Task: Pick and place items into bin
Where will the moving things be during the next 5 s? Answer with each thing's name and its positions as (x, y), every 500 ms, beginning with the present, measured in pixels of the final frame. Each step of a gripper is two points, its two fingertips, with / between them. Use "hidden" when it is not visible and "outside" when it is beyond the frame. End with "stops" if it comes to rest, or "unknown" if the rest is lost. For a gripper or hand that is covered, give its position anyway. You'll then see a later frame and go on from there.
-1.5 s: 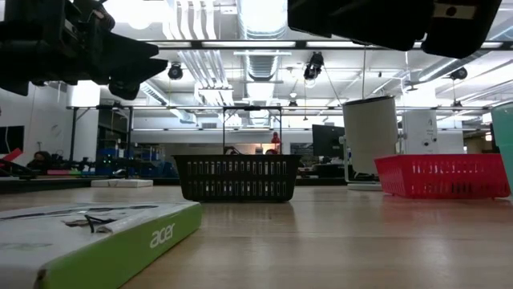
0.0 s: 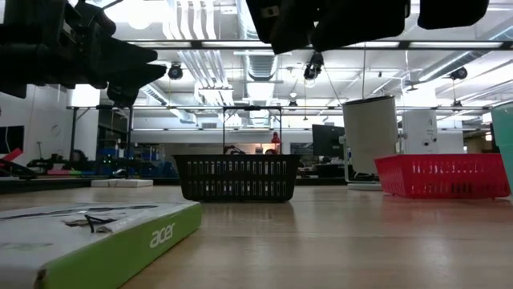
robot's left gripper: (167, 68)/(158, 56) (166, 73)/(158, 61) (150, 76)/(127, 61) (126, 144)/(110, 122) (54, 126)/(27, 104) outside outside outside outside outside outside
robot's right gripper: (316, 40)/(283, 44) (306, 55)/(290, 57) (311, 50)/(301, 51) (311, 63)/(301, 65) (323, 83)/(313, 85) (326, 74)/(318, 74) (335, 26)/(331, 28) (344, 50)/(342, 52) (343, 56)/(341, 57) stops

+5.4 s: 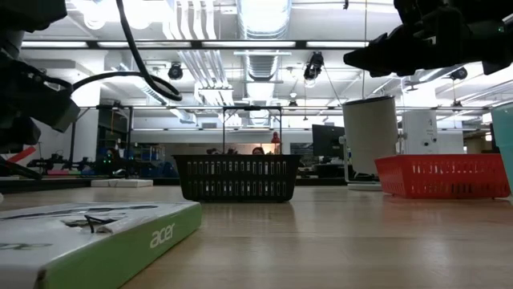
bundled white cable: (0, 197) (1, 196) (18, 164) (35, 132) (92, 101) (159, 69) (200, 47) (203, 41) (213, 34) (247, 34) (274, 37)
robot's left gripper: outside outside outside outside (150, 67)/(147, 66) (216, 38)/(215, 38) (210, 45)/(209, 45) (211, 43)/(210, 43) (221, 30)/(221, 30) (255, 32)/(255, 31) (280, 34)/(280, 34)

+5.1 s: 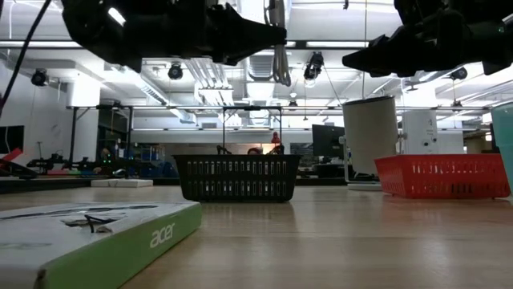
bundled white cable: (278, 38) (313, 39) (321, 35) (334, 36) (343, 37) (347, 38) (350, 40) stops
robot's left gripper: (283, 36)/(283, 35) (317, 38)/(317, 37) (324, 33)/(325, 33) (333, 35)/(333, 34) (342, 33)/(343, 33) (344, 29)/(345, 29) (352, 37)/(353, 37) stops

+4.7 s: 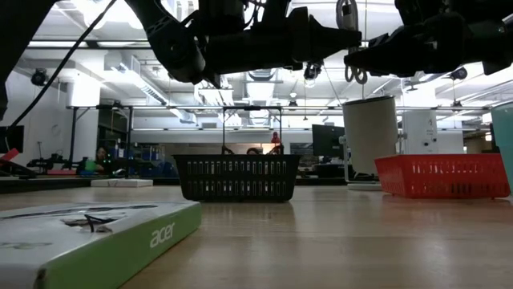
bundled white cable: (351, 39) (351, 39) (351, 39) (351, 39) (351, 39) (351, 39) (375, 28) (411, 15) (413, 17) (382, 22) (346, 33)
robot's left gripper: (352, 37)/(354, 36) (350, 37)/(355, 35) (349, 39)/(357, 34) (339, 38)/(346, 30) (290, 35)/(291, 26) (224, 50)/(217, 40) (215, 51)/(208, 41) (216, 49)/(209, 39) (215, 52)/(208, 42) stops
robot's right gripper: (344, 61)/(342, 62) (343, 61)/(342, 62) (343, 61)/(342, 62) (344, 62)/(343, 63) (344, 64)/(343, 64) (344, 63)/(343, 63) (343, 59)/(343, 60) outside (420, 3)/(415, 4) (368, 20)/(366, 21) (337, 59)/(336, 60)

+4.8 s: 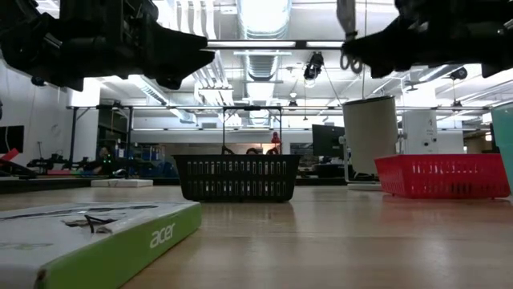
bundled white cable: (349, 31) (342, 36) (336, 42) (335, 52) (356, 76) (378, 91) (406, 93) (435, 95) (464, 96) (492, 90) hidden
robot's left gripper: (215, 54)/(208, 43) (215, 53)/(208, 41) (215, 49)/(208, 38) (215, 48)/(208, 37) (215, 48)/(208, 36) (214, 40)/(207, 28) (214, 39)/(207, 28) (215, 36)/(208, 25) (215, 36)/(208, 25) (213, 44)/(205, 28) (214, 44)/(206, 27)
robot's right gripper: (340, 48)/(340, 49) (336, 60)/(336, 61) (326, 68)/(326, 70) (333, 65)/(334, 66) (356, 87)/(357, 89) (380, 100)/(381, 102) (408, 108)/(409, 110) (452, 110)/(453, 112) (481, 104)/(482, 106) outside outside

